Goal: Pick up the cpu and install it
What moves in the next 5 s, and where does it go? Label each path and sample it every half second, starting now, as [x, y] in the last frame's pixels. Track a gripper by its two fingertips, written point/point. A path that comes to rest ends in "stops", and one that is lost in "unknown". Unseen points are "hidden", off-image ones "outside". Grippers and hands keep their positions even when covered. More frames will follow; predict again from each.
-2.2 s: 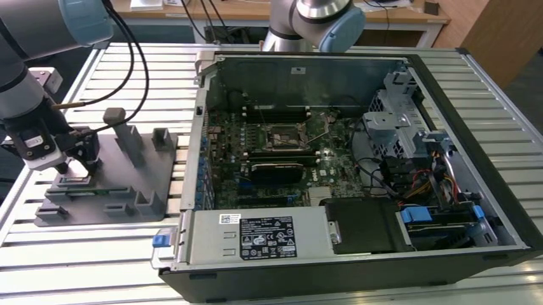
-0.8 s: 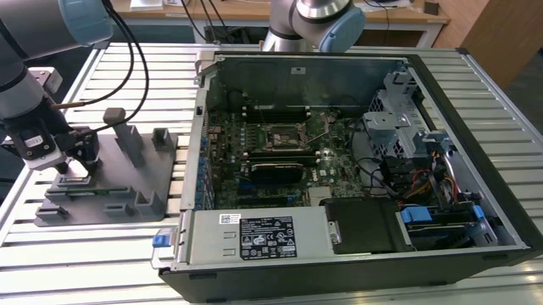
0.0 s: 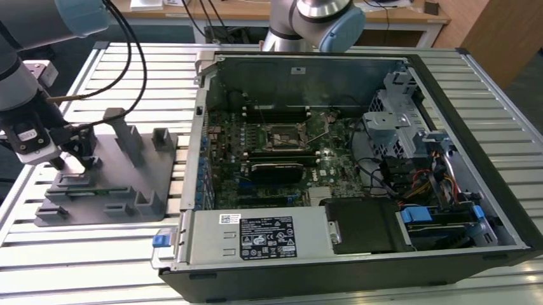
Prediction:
silver square CPU: [72, 165] [70, 164] [69, 162] [69, 161] [67, 159] [64, 156] [60, 151] [56, 146] [52, 141] [48, 136] [42, 128]
gripper: [92, 171]/[68, 172] [89, 167]/[65, 168] [89, 167]/[64, 168] [89, 167]/[64, 168] [88, 165]/[63, 167] [85, 162]/[60, 163] [82, 157]/[57, 158] [78, 152]/[52, 153] [74, 147]/[48, 148] [71, 141]/[44, 142] [66, 135]/[38, 136]

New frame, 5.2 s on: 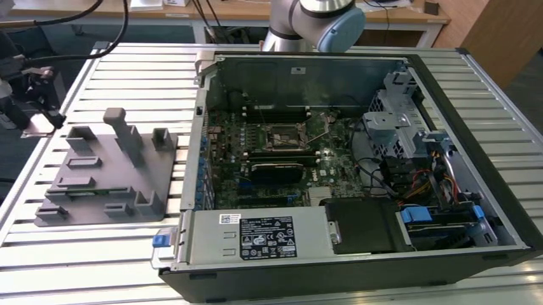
silver square CPU: [39, 125] [34, 119] [28, 112] [23, 104] [18, 95] [13, 87] [10, 82] [10, 80] [19, 80] [32, 80] [46, 80]
gripper: [64, 132]/[36, 133] [60, 125]/[31, 126] [56, 119]/[26, 120] [52, 112]/[22, 113] [47, 105]/[16, 106] [42, 96]/[10, 97] [37, 89]/[5, 90] [38, 88]/[6, 89] [47, 88]/[15, 89] [59, 88]/[27, 89] [70, 88]/[38, 89]

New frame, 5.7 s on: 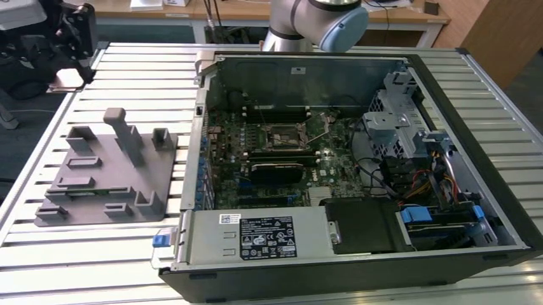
silver square CPU: [67, 80] [81, 80] [94, 80] [106, 80] [118, 80] [129, 80] [140, 80] [151, 80] [161, 80] [174, 80] [184, 80]
gripper: [93, 88]/[62, 89] [105, 88]/[74, 89] [116, 88]/[85, 88] [128, 87]/[97, 88] [139, 87]/[108, 88] [149, 87]/[119, 88] [159, 87]/[129, 88] [170, 87]/[140, 88] [181, 87]/[152, 88] [193, 87]/[163, 88] [203, 87]/[174, 87]

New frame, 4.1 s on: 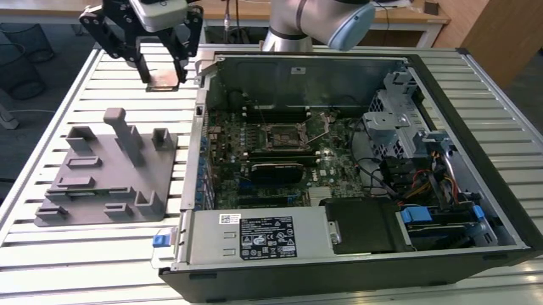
silver square CPU: [163, 80] [176, 80] [185, 80] [196, 80] [207, 79] [218, 79] [229, 79] [241, 79] [252, 79] [261, 78] [269, 77]
gripper: [183, 87]/[154, 88] [195, 87]/[166, 88] [204, 87]/[175, 87] [214, 87]/[185, 87] [223, 86]/[194, 87] [233, 86]/[205, 87] [242, 86]/[213, 87] [254, 86]/[226, 87] [267, 86]/[239, 86] [277, 84]/[250, 84] [282, 81]/[255, 82]

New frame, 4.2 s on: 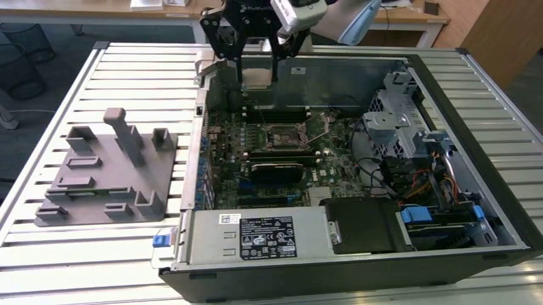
silver square CPU: [256, 79] [264, 78] [272, 76] [281, 75] [289, 74] [292, 74] [293, 74] stops
gripper: [272, 85]/[244, 86] [279, 83]/[252, 83] [284, 81]/[257, 81] [293, 80]/[266, 81] [302, 80]/[276, 81] [304, 80]/[277, 81] [304, 81]/[278, 81] [304, 83]/[278, 81] [304, 84]/[278, 82] stops

